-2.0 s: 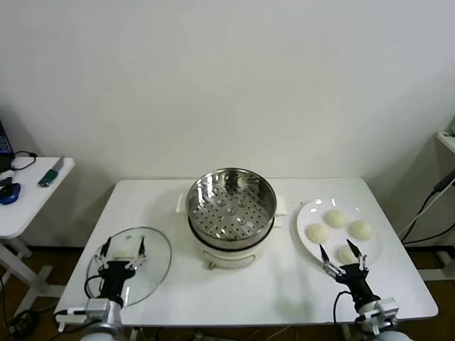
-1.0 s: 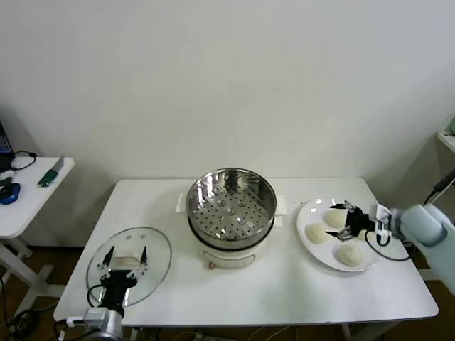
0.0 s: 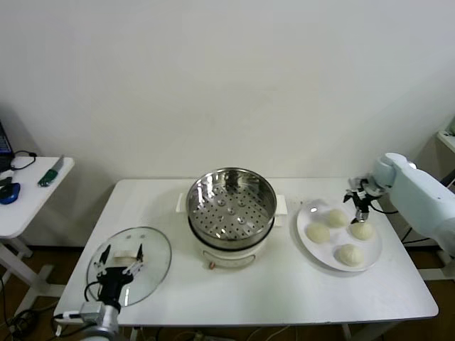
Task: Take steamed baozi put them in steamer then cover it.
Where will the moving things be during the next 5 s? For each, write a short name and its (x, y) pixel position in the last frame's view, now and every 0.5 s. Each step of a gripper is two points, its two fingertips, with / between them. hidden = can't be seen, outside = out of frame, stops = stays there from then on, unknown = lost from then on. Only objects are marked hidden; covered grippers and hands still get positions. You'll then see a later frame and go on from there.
white baozi: (336, 218) (336, 218) (336, 218) (334, 210) (317, 182) (270, 163) (240, 178) (232, 192) stops
robot's left gripper: (110, 244)/(140, 243) (109, 243)/(139, 242) (107, 243)/(137, 242) (104, 245)/(135, 244) (104, 247)/(135, 246) (103, 250)/(134, 249) (100, 249)/(132, 249) (103, 248)/(134, 248) (105, 248)/(136, 248) (110, 250)/(141, 251) (108, 253)/(140, 254)
robot's right gripper: (344, 202)/(351, 224) (336, 205)/(343, 226) (335, 210)/(342, 228) (336, 204)/(343, 221) (310, 170)/(322, 185) (255, 157)/(274, 168) (228, 179)/(249, 183) (221, 189)/(245, 191) (222, 183)/(247, 186) (259, 168)/(278, 186) (311, 193)/(321, 216)

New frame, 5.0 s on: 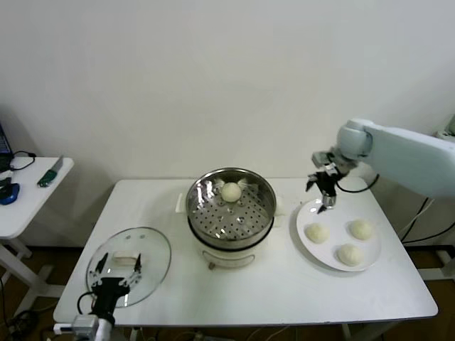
white baozi: (317, 233) (317, 233) (317, 232) (317, 230) (298, 218) (266, 199) (234, 179) (221, 189) (212, 206) (210, 209) (210, 209)
robot's left gripper: (108, 253)/(140, 254) (105, 253)/(137, 253) (102, 257)/(135, 257) (103, 259)/(135, 259) (105, 259)/(138, 259) (115, 255)/(147, 256) stops
robot's right gripper: (311, 193)/(321, 216) (319, 213)/(327, 235) (319, 221)/(325, 242) (317, 223)/(322, 241) (317, 202)/(322, 219) (282, 159)/(285, 177) (234, 164)/(237, 183) (212, 189)/(216, 207) (211, 200)/(216, 219) (218, 192)/(223, 214) (268, 178)/(275, 200)

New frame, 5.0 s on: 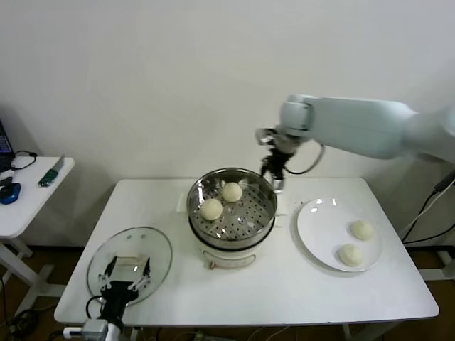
white baozi: (350, 255) (350, 255) (350, 255) (350, 255) (342, 239) (332, 220) (291, 188) (250, 198) (237, 218) (235, 224) (234, 227)
robot's left gripper: (116, 256)/(148, 257) (114, 258)/(146, 260) (112, 261)/(144, 263) (110, 263)/(142, 264) (110, 263)/(142, 265) (113, 264)/(145, 266) (116, 266)/(148, 268) (111, 265)/(143, 268) stops
robot's right gripper: (268, 178)/(275, 200) (327, 209)/(337, 233) (346, 236)/(357, 260) (348, 243)/(358, 266) (348, 243)/(355, 263) (331, 216)/(342, 234) (283, 177)/(302, 190) (236, 192)/(259, 197) (225, 222)/(249, 222) (220, 224)/(248, 223) (239, 198)/(267, 202)

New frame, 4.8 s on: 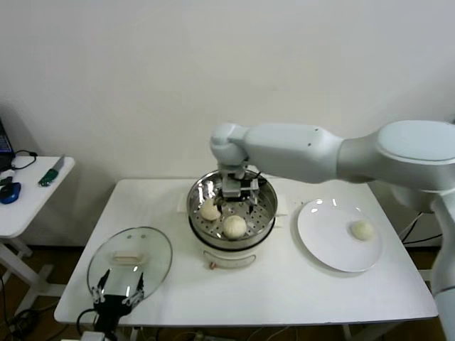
white baozi: (361, 229) (361, 229) (361, 229) (361, 229) (361, 229) (362, 228) (339, 213) (301, 189) (269, 173) (261, 187) (253, 201)
robot's left gripper: (109, 269)/(141, 271) (114, 266)/(146, 269) (116, 265)/(147, 268) (115, 266)/(147, 269) (116, 265)/(147, 268) (116, 266)/(148, 269) (118, 266)/(149, 270) (127, 263)/(158, 268) (133, 256)/(165, 262) (131, 252)/(163, 258) (130, 252)/(161, 259)
robot's right gripper: (224, 212)/(253, 213) (278, 183)/(302, 198) (337, 200)/(352, 222) (358, 213)/(370, 236) (360, 219)/(371, 241) (359, 219)/(369, 239) (358, 210)/(365, 227) (313, 164)/(317, 182) (265, 168)/(269, 187) (253, 189)/(257, 208) (252, 195)/(256, 217)

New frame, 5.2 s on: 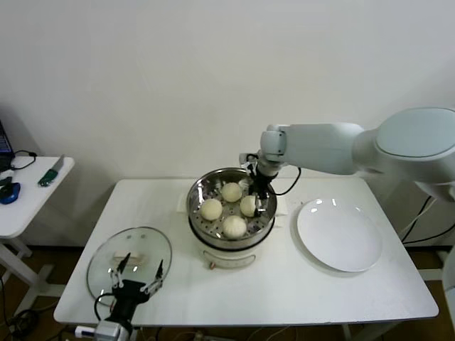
glass lid with white handle: (129, 266) (129, 266) (129, 266) (129, 266) (129, 266) (129, 266) (129, 266) (129, 266) (129, 267) (125, 266) (120, 254)
robot's left gripper: (130, 253)/(161, 259) (129, 249)/(160, 256) (126, 247)/(158, 253) (124, 247)/(156, 256) (124, 240)/(144, 258) (128, 243)/(133, 262) (129, 238)/(130, 257) (126, 231)/(129, 249) (127, 238)/(129, 247) (126, 242)/(126, 244) (115, 232)/(116, 234)
robot's right gripper: (252, 194)/(256, 216) (254, 177)/(258, 199) (257, 155)/(252, 179) (278, 149)/(261, 167) (316, 165)/(293, 175) (347, 198)/(322, 203) (356, 212)/(331, 216) (354, 218)/(329, 223) (350, 222)/(325, 228) stops

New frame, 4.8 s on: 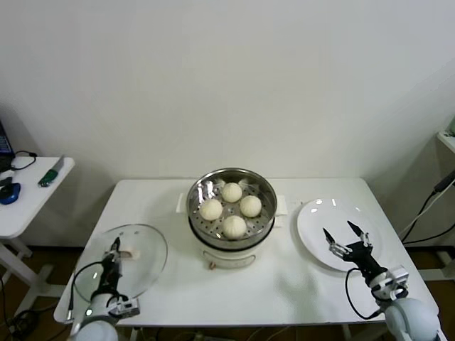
glass lid with white handle: (121, 264) (120, 240) (130, 216) (184, 200) (222, 199) (230, 200) (231, 202) stops
robot's left gripper: (121, 238)/(121, 240) (106, 216)/(107, 218) (120, 185)/(121, 187) (180, 170)/(181, 172) (222, 168)/(223, 170) (227, 168)/(228, 170) (229, 171)/(229, 173) (230, 176)/(230, 178) (231, 176)/(231, 178) (232, 178)/(232, 180) (231, 174)/(231, 185)
robot's right gripper: (349, 220)/(324, 227) (349, 216)/(325, 224) (346, 214)/(322, 222) (350, 217)/(326, 224) (359, 219)/(334, 227) (362, 221)/(337, 228) (362, 222)/(337, 229) (362, 221)/(337, 228) (362, 222)/(337, 229) stops

